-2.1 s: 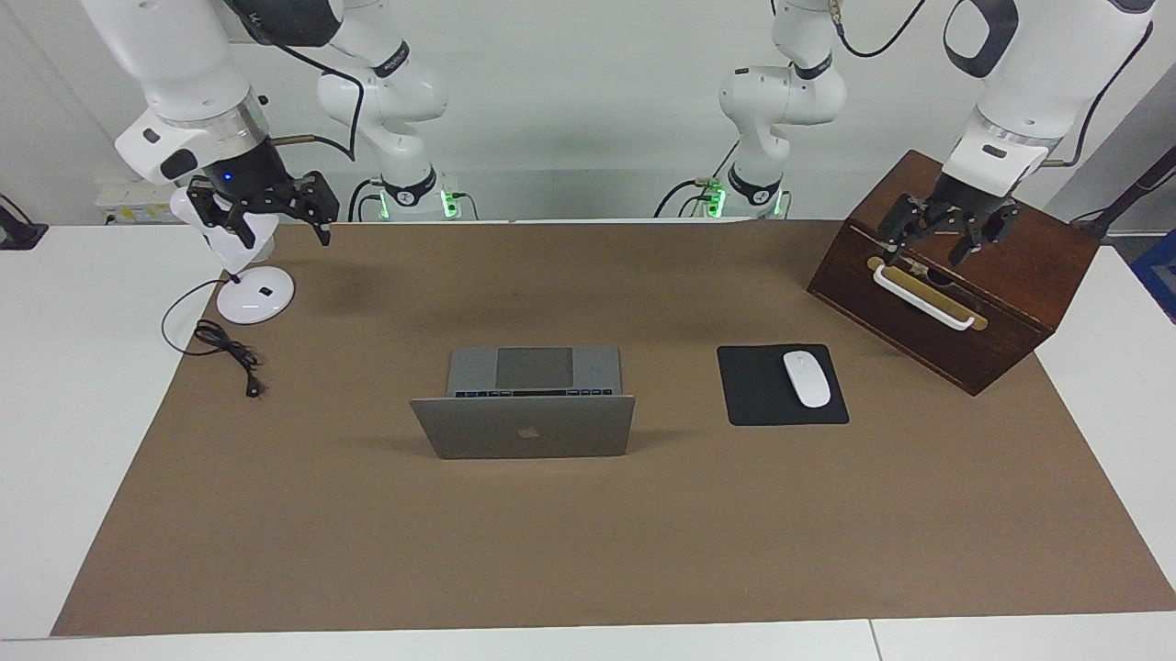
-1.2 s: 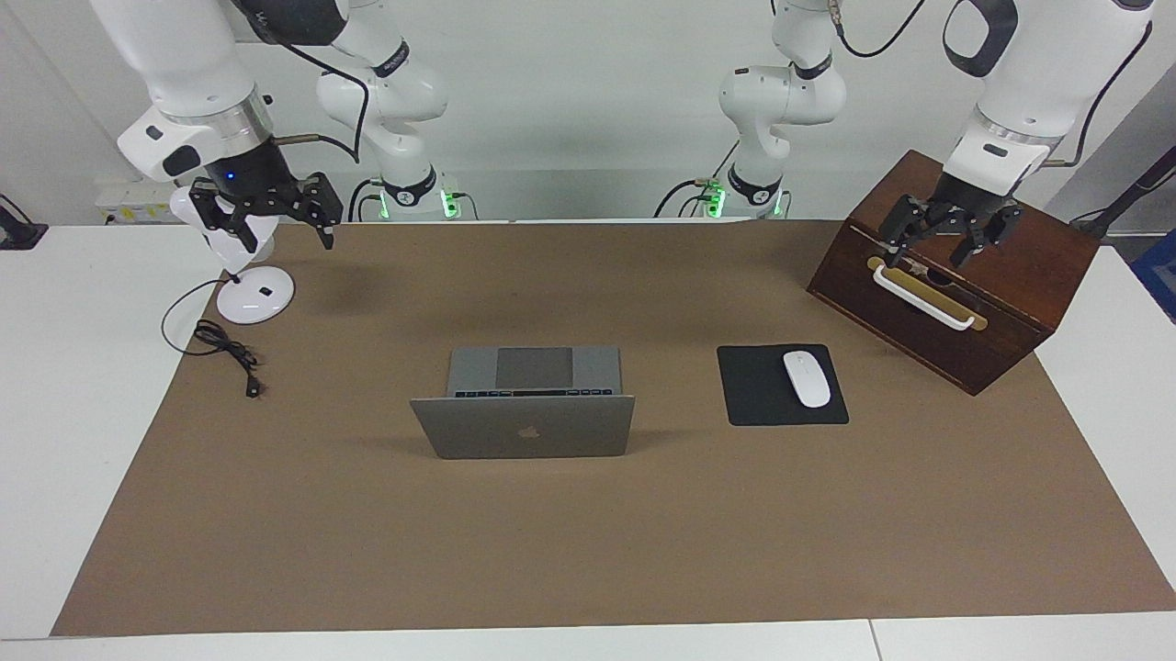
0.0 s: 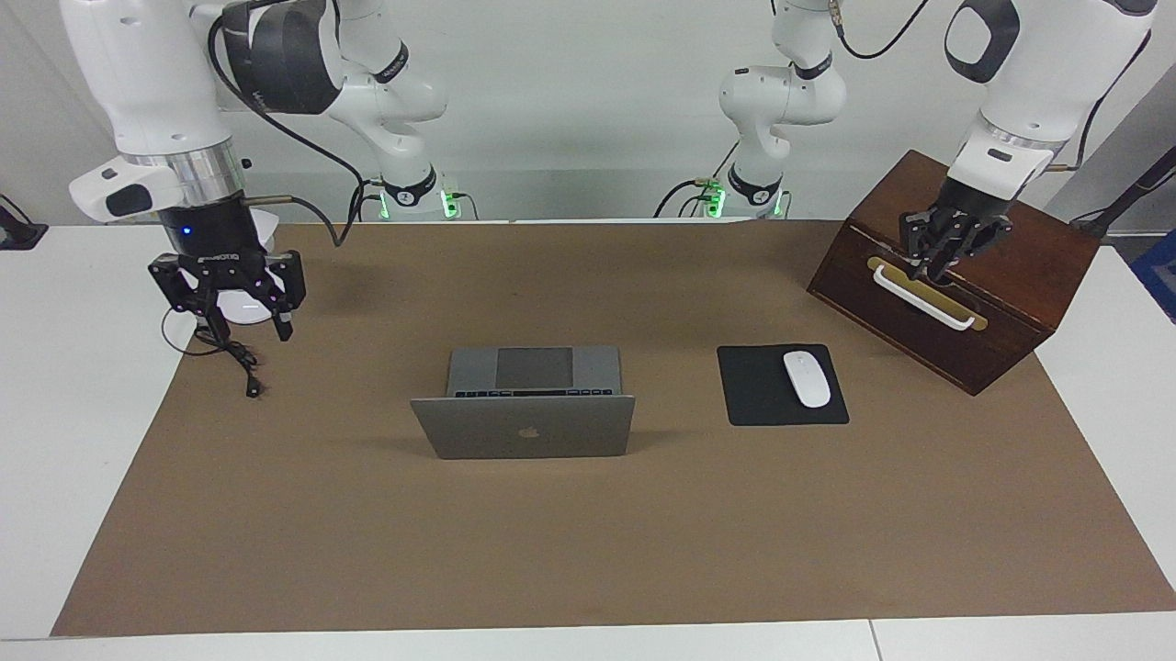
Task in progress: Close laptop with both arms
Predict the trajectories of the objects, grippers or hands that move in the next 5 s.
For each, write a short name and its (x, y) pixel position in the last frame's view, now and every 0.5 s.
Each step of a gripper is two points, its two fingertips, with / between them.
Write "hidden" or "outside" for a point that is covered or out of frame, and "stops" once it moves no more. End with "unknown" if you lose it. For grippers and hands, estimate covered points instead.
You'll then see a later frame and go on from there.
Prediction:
robot's left gripper: (912, 274)/(936, 273) (920, 281)/(921, 281) (825, 303)/(825, 303) (753, 301)/(754, 301) (695, 300)/(696, 301) (649, 327)/(649, 327) (634, 344)/(635, 344) (623, 358)/(623, 358) (613, 361)/(613, 361) stops
robot's right gripper: (223, 338)/(285, 336) (278, 415)/(278, 414) (395, 483)/(395, 483) (511, 466)/(512, 466) (516, 459)/(517, 459) (516, 447)/(517, 447) (516, 443)/(516, 443) (513, 443)/(513, 443) (500, 438)/(501, 438) (499, 426)/(499, 426) (495, 402)/(495, 402)

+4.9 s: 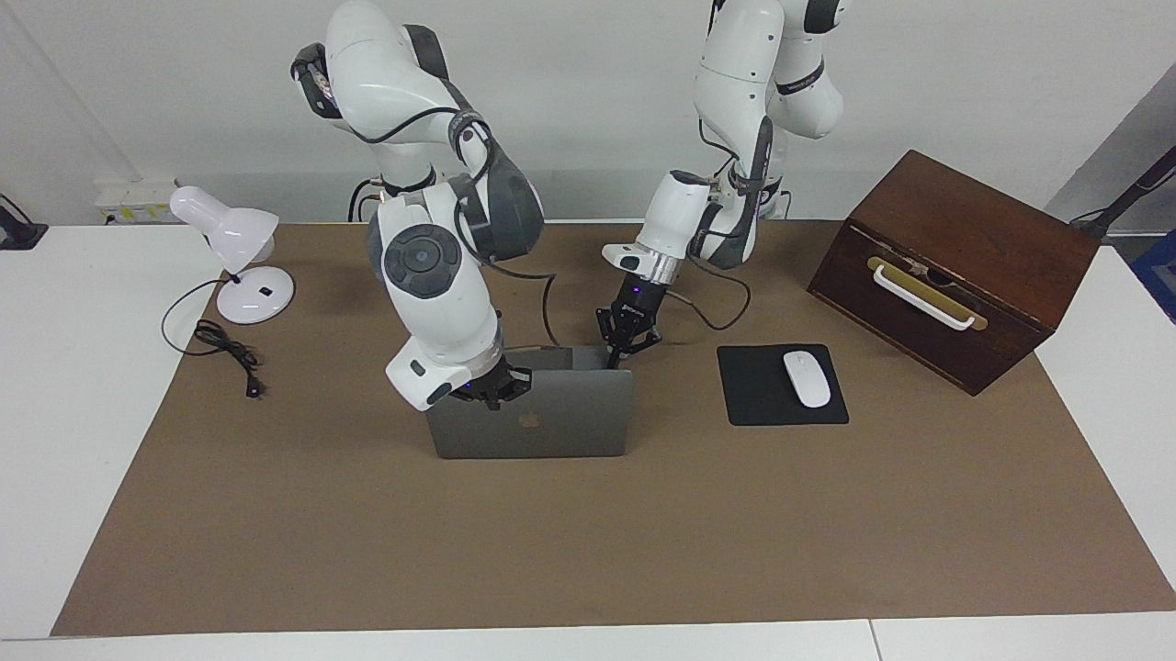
robot's left gripper: (611, 369)/(612, 369) (611, 369)/(612, 369) (611, 368)/(612, 369) (612, 367)/(612, 367) (612, 367)/(612, 367) (612, 366)/(612, 366) (612, 366)/(612, 366) (612, 366)/(612, 366) (612, 366)/(612, 366) (611, 361)/(611, 361) (615, 334)/(615, 334)
robot's right gripper: (495, 406)/(495, 406) (495, 392)/(495, 392) (504, 389)/(504, 389) (505, 398)/(505, 398) (505, 400)/(505, 400) (505, 402)/(506, 402) (497, 399)/(498, 399) (439, 430)/(440, 430) (389, 406)/(390, 406) (348, 333)/(348, 333) (306, 301)/(307, 301)

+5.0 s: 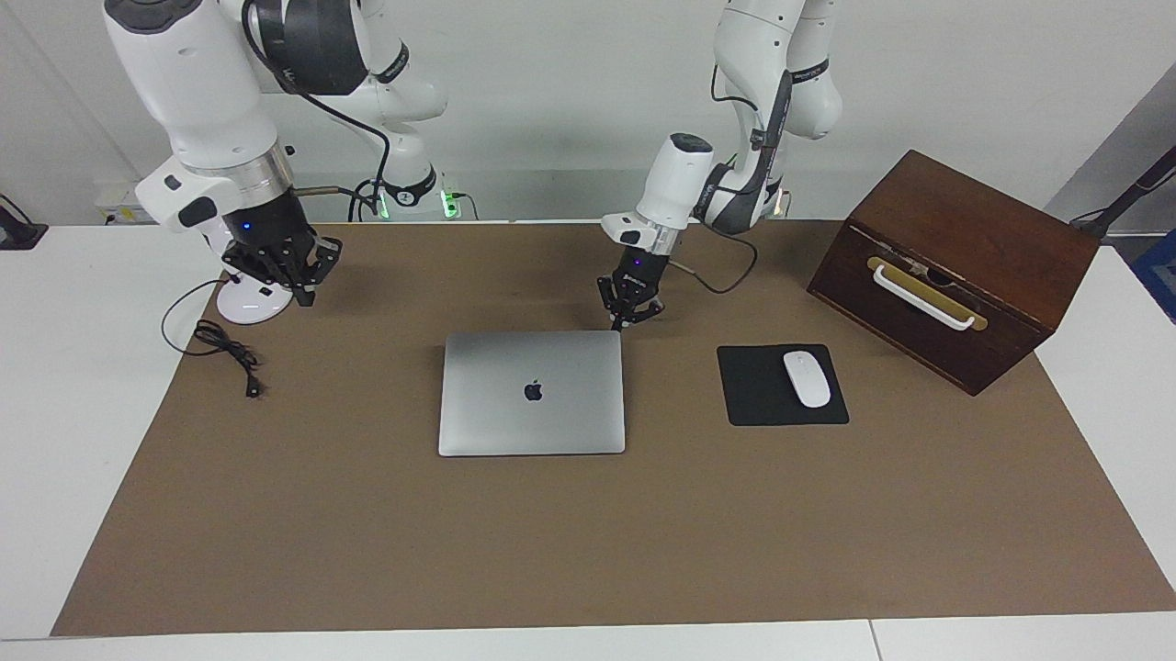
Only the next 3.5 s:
robot's left gripper: (614, 334)/(615, 335) (631, 302)/(631, 302) (676, 273)/(676, 273) (735, 265)/(742, 267) (796, 263)/(851, 269) (868, 241)/(927, 240) (894, 229)/(956, 226) (902, 251)/(963, 246)
robot's right gripper: (306, 301)/(307, 301) (277, 285)/(278, 285) (242, 284)/(243, 284) (265, 286)/(266, 286) (272, 277)/(273, 277) (265, 253)/(277, 253) (228, 245)/(296, 244) (225, 244)/(298, 242)

